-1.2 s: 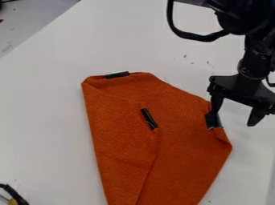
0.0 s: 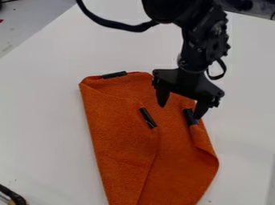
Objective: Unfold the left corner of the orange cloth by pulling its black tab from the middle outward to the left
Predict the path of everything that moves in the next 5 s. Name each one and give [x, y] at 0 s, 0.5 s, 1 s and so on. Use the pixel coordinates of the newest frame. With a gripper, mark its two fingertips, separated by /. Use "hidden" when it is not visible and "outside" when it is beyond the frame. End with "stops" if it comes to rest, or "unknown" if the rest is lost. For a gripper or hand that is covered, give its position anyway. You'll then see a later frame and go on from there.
orange cloth with black tabs: [147, 140] [147, 140] [147, 140] [147, 140] [147, 140] [147, 140] [144, 140] [137, 141] [121, 146] [109, 146] [101, 145]
black robot gripper: [162, 107]/[196, 119] [154, 114]/[189, 124] [149, 120]/[180, 128] [146, 123]/[171, 130] [147, 125]/[160, 128] [146, 122]/[151, 123] [124, 121]/[129, 122] [78, 127]/[83, 128] [40, 148]/[46, 149] [20, 145]/[33, 148] [3, 142]/[17, 148]

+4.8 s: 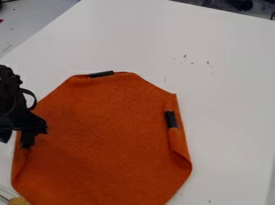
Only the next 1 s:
orange cloth with black tabs: [103, 146] [97, 145] [95, 145]
black robot gripper: [4, 143]/[25, 149] [1, 141]/[5, 148] [0, 112]/[16, 116]

